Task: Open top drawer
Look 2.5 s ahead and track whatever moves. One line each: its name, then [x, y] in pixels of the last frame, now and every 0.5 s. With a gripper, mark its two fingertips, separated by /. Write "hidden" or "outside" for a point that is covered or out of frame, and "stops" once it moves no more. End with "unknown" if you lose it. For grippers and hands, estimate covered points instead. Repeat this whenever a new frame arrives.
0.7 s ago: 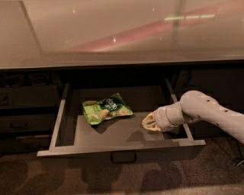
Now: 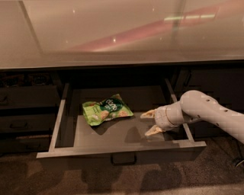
gray drawer with black handle: [120, 124] [120, 124] [120, 124] [121, 129] [121, 133] [121, 134]
green chip bag: [106, 110] [106, 110] [106, 110] [106, 115] [106, 119] [106, 120]
robot gripper: [140, 117]/[145, 135] [140, 107]/[150, 142] [140, 105]/[151, 144] [139, 111]/[151, 151] [138, 113]/[151, 156] [139, 114]/[151, 157]

